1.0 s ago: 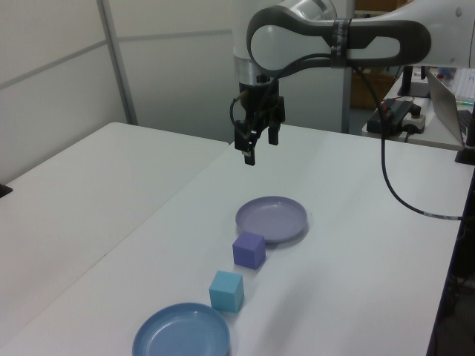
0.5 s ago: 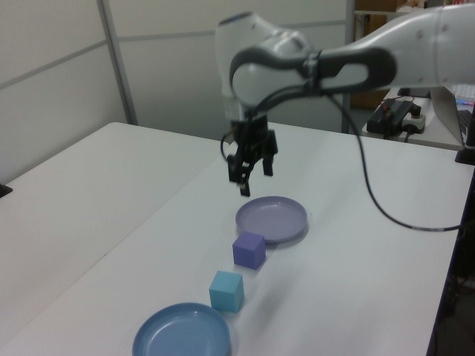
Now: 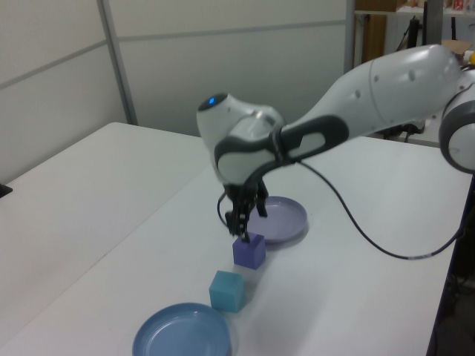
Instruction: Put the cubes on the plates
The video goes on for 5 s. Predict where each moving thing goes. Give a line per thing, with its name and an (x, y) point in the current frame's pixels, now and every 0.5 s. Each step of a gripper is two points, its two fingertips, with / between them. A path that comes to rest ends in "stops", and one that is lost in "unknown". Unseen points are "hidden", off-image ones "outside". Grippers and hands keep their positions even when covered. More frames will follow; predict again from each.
purple cube: (249, 250) (248, 246) (249, 233) (267, 213) (272, 221) (272, 221) (272, 221) (272, 221) hidden hidden (272, 221)
light blue cube: (226, 291) (226, 291) (226, 291) (226, 291) (226, 291) (226, 291) (229, 288) (224, 275) (193, 317) (185, 332) (186, 333)
gripper: (264, 218)/(248, 242) (258, 240)/(246, 266) (253, 223)/(242, 239) (280, 208)/(268, 222) (277, 198)/(256, 216) (232, 251)/(216, 276) (231, 273)/(221, 295) (226, 258)/(217, 274) (197, 301)/(185, 321) (192, 313)/(178, 335) (192, 278)/(166, 306)

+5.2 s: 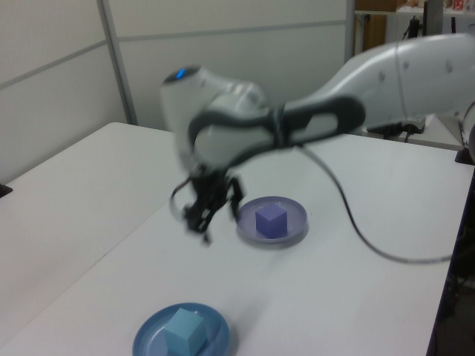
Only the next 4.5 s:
gripper: (230, 228)/(202, 252) (267, 169)/(242, 190) (295, 123)/(271, 141) (295, 119)/(272, 135) (300, 117)/(278, 132) (302, 126)/(280, 143) (299, 131)/(277, 148) (293, 141)/(273, 160) (284, 152)/(266, 172) (283, 154)/(264, 174)

